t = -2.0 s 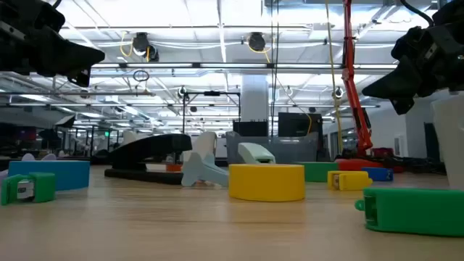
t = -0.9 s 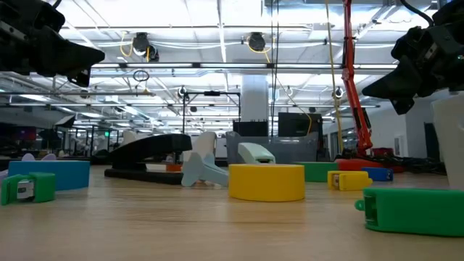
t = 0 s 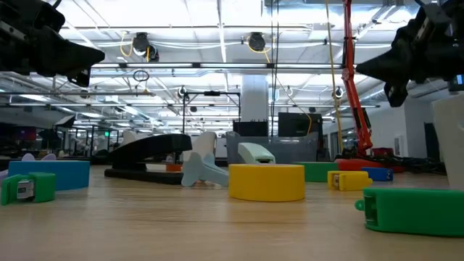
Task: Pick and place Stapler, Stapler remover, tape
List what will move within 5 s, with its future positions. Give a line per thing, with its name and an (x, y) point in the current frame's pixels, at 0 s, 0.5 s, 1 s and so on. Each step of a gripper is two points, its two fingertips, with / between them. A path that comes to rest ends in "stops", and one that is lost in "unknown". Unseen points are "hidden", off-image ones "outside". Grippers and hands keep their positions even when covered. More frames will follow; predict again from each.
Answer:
robot's left gripper: (103, 55)/(101, 54) (103, 55)/(101, 54) (107, 13)/(106, 11) (113, 13)/(112, 11) (151, 62)/(151, 61) (172, 73)/(171, 72) (167, 102)/(166, 102) (167, 103)/(161, 101) (153, 123)/(128, 119) (154, 143)/(130, 144) (151, 136)/(127, 133)

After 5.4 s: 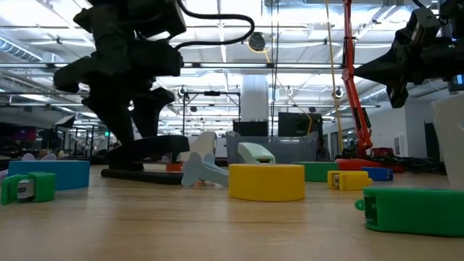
black stapler: (146, 160) (144, 160) (142, 160) (148, 138) (156, 110) (199, 56) (250, 31) (253, 49) (246, 59) stops
robot's left gripper: (154, 147)/(132, 148) (142, 156)/(118, 157) (127, 171)/(102, 172) (122, 171)/(108, 171) (115, 150)/(102, 149) (180, 75)/(173, 69) (231, 51)/(231, 46) (227, 72)/(227, 71) (223, 76)/(224, 76) stops
robot's right gripper: (354, 74)/(354, 74) (354, 74)/(354, 74) (354, 74)/(354, 74) (354, 72)/(354, 73) (354, 72)/(354, 73) (349, 54)/(349, 55) (333, 19)/(327, 34) (304, 19)/(300, 31) (279, 32)/(277, 40) (274, 32)/(271, 40) (262, 39)/(260, 48)

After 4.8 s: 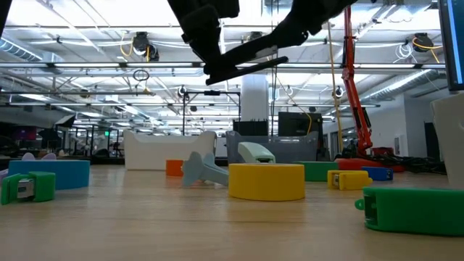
black stapler: (245, 60) (246, 59) (251, 56) (250, 55) (255, 61) (261, 67) (266, 73) (264, 91) (262, 109) (262, 124) (266, 129)
robot's left gripper: (224, 76)/(224, 75) (224, 75)/(225, 74) (229, 72)/(231, 70) (229, 71)/(230, 70) (229, 71)/(230, 69) (228, 73)/(233, 68) (210, 76)/(213, 76) (197, 80)/(203, 76) (208, 93)/(214, 83) (196, 74)/(204, 53) (189, 60)/(193, 31)
robot's right gripper: (268, 41)/(266, 50) (262, 40)/(260, 48) (263, 41)/(261, 49) (261, 39)/(260, 45) (261, 39)/(260, 44) (261, 41)/(260, 45) (273, 60)/(273, 62) (275, 79)/(277, 81) (274, 98)/(275, 99) (267, 116)/(269, 116) (268, 123)/(268, 123)

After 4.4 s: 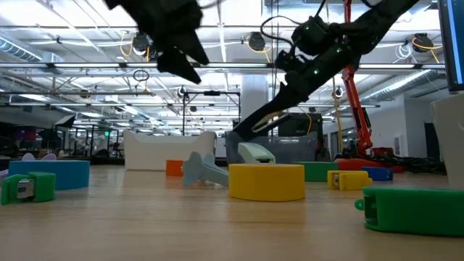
black stapler: (261, 123) (265, 128) (269, 133) (276, 141) (276, 148) stops
robot's left gripper: (201, 82)/(209, 64) (188, 62)/(192, 34) (187, 65)/(191, 36) (189, 63)/(191, 35) (189, 65)/(191, 37) (189, 65)/(191, 37) (189, 64)/(191, 35) (183, 76)/(186, 47) (170, 61)/(167, 32) (150, 64)/(142, 37) (143, 74)/(132, 49)
robot's right gripper: (265, 113)/(267, 113) (268, 120)/(269, 120) (268, 125)/(269, 125) (275, 136)/(276, 136) (276, 137)/(277, 137) (274, 105)/(275, 105) (295, 68)/(293, 72) (292, 42)/(289, 54) (255, 34)/(257, 51) (235, 84)/(250, 98) (234, 106)/(251, 121)

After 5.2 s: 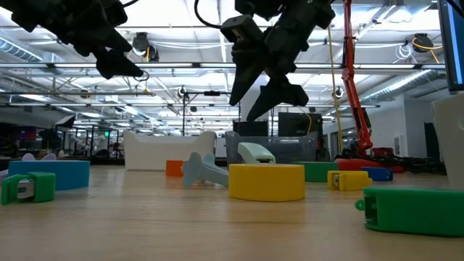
robot's right gripper: (234, 105)/(250, 120) (250, 118)/(268, 129) (243, 112)/(263, 125) (244, 116)/(265, 129) (238, 112)/(258, 126) (235, 111)/(258, 126) (242, 120)/(268, 134) (237, 129)/(262, 143) (238, 135)/(263, 148) (238, 149)/(263, 160) (237, 148)/(261, 158)

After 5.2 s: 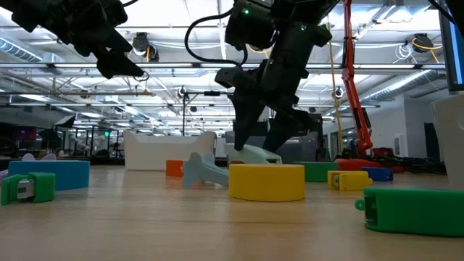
mint green stapler: (253, 159) (255, 159) (257, 159) (260, 137) (266, 84) (275, 94) (274, 116) (273, 128) (277, 137) (278, 140) (279, 150)
robot's left gripper: (143, 74)/(132, 49) (144, 73)/(132, 50) (144, 73)/(132, 50) (144, 73)/(132, 50) (146, 70)/(134, 45) (153, 61)/(146, 36) (154, 60)/(149, 31) stops
robot's right gripper: (241, 150)/(265, 159) (250, 154)/(274, 162) (255, 156)/(269, 160) (254, 147)/(266, 151) (268, 74)/(275, 81) (282, 91)/(284, 93) (279, 115)/(279, 117) (277, 121)/(276, 122) (285, 136)/(285, 136) stops

